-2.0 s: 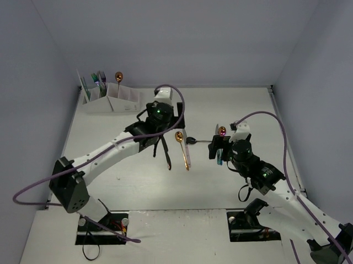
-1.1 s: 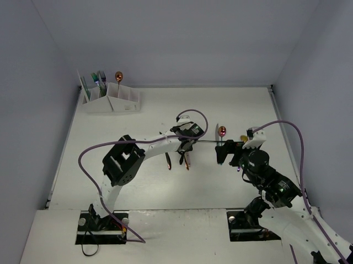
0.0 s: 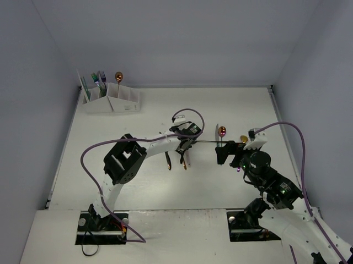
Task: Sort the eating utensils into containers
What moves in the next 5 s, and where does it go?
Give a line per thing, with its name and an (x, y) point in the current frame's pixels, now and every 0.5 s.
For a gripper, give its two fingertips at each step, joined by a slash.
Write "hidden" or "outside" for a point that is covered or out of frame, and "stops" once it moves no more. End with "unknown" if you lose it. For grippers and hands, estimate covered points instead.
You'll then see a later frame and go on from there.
gold spoon: (181, 150) (160, 122) hidden hidden hidden hidden (119, 84) stops
robot's left gripper: (179, 146)/(180, 146) (171, 128)/(172, 128) (128, 84)/(129, 84) (107, 61)/(108, 61) (112, 78)/(113, 78) (105, 83)/(117, 82) (81, 96)/(103, 91) (100, 145)/(119, 141) stops
robot's right gripper: (216, 148)/(236, 147) (214, 148)/(235, 148) (210, 144)/(231, 144) (203, 143)/(224, 141) (200, 144)/(220, 142) (200, 145)/(220, 142) (197, 141)/(217, 137) (197, 145)/(215, 140) (200, 146)/(215, 137) (197, 147)/(209, 137) (197, 145)/(207, 137)

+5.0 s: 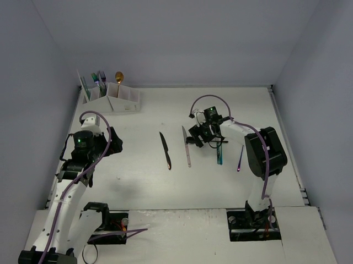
black spoon: (206, 141) (206, 141) (205, 144) (203, 149) (193, 143) (176, 138) (170, 141) (169, 141) (168, 141) (139, 120) (115, 93)
green-handled knife: (218, 144) (218, 144) (218, 146) (211, 159) stops
robot's left gripper: (101, 145)/(120, 141) (101, 145)/(120, 141) (101, 145)/(120, 141) (101, 145)/(120, 141) (105, 144)/(123, 140) (130, 133)/(146, 134) (138, 128)/(154, 130) (144, 126)/(155, 126) (153, 123)/(156, 123) (142, 116)/(143, 116) (100, 70)/(101, 70)
robot's right gripper: (197, 145)/(206, 137) (197, 145)/(205, 139) (199, 146)/(203, 142) (199, 146)/(200, 145) (196, 136)/(197, 135) (170, 135)/(171, 134) (166, 138)/(167, 137) (165, 138)/(166, 137) (162, 138)/(163, 137) (157, 141)/(169, 129) (176, 145)/(195, 134)

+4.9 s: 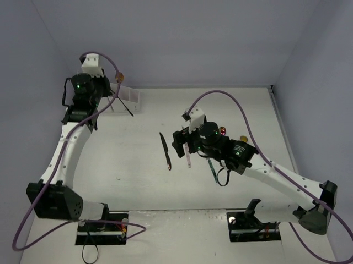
black spoon: (117, 97) (109, 82) (111, 81) (115, 85) (115, 85) (115, 85) (115, 85) (115, 85) (115, 85) (115, 85) hidden
iridescent spoon with blue handle: (222, 144) (222, 144) (222, 144) (222, 144) (222, 144) (221, 143) (213, 134) (195, 134) (177, 134) (160, 124) (133, 102)
robot's left gripper: (106, 81)/(107, 80) (96, 59)/(98, 60) (109, 74)/(110, 75) (102, 75)/(118, 77) (106, 111)/(126, 111) (104, 147)/(123, 147) (110, 148)/(129, 146) (144, 131)/(161, 133) (165, 118)/(183, 121) (175, 119)/(177, 120) (130, 92)/(132, 92)
robot's right gripper: (172, 143)/(189, 132) (179, 148)/(198, 137) (187, 143)/(207, 136) (208, 140)/(228, 142) (219, 140)/(233, 143) (220, 142)/(224, 143) (220, 136)/(222, 136) (192, 128)/(194, 127) (180, 135)/(181, 134) (177, 134)/(182, 130) (186, 132)/(203, 125)

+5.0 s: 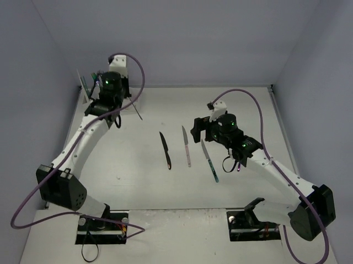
iridescent spoon with blue handle: (130, 98) hidden hidden (113, 85) stops
gold spoon with purple handle: (242, 152) (242, 152) (242, 152) (242, 152) (241, 152) (237, 151) (216, 147) (195, 143) (188, 144) (185, 144) (173, 139)
robot's left gripper: (122, 84)/(124, 84) (101, 56)/(103, 56) (107, 74)/(114, 75) (96, 70)/(117, 69) (108, 126)/(127, 124) (117, 145)/(134, 145) (125, 146)/(142, 145) (157, 135)/(173, 137) (170, 130)/(180, 130) (179, 127)/(181, 126) (172, 121)/(173, 120)
robot's right gripper: (190, 132)/(209, 126) (195, 136)/(214, 131) (202, 140)/(222, 138) (227, 138)/(248, 143) (236, 145)/(252, 151) (237, 148)/(242, 150) (224, 142)/(226, 142) (190, 138)/(192, 137) (184, 144)/(185, 143) (184, 143)/(185, 141) (179, 147)/(191, 132)

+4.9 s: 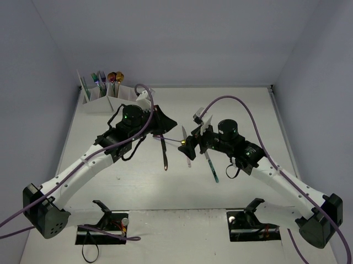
gold spoon with purple handle: (172, 140) (182, 134) (186, 132) (186, 132) (185, 132) (170, 113) (136, 75) (114, 76) (111, 79) (111, 82) (111, 85)
robot's left gripper: (175, 123)/(176, 122) (161, 125)/(165, 126) (177, 115)/(182, 120) (180, 132)/(183, 137) (181, 135)/(182, 136) (177, 120)/(177, 121) (128, 77)/(130, 77) (113, 82)/(114, 81) (107, 76)/(108, 76) (111, 86)/(112, 86) (110, 88)/(113, 87)
robot's right gripper: (178, 148)/(191, 133) (195, 136)/(214, 128) (217, 133)/(237, 134) (215, 135)/(234, 136) (215, 136)/(234, 138) (215, 136)/(234, 137) (213, 137)/(232, 138) (211, 139)/(229, 139) stops

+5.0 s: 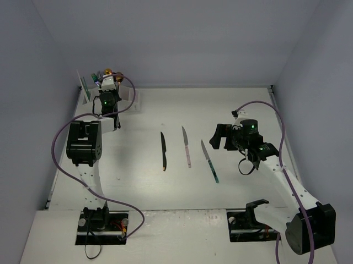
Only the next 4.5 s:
dark metal knife: (164, 151) (164, 151) (164, 151) (164, 151) (164, 151) (163, 151) (160, 150) (154, 140) (144, 120) (129, 72)
robot's left gripper: (110, 88)/(113, 87) (103, 86)/(114, 84) (114, 98)/(132, 94) (146, 150)/(163, 150) (155, 156)/(167, 156) (159, 154)/(165, 153) (159, 153)/(161, 153) (152, 144)/(154, 144) (143, 126)/(145, 126) (127, 81)/(130, 81)

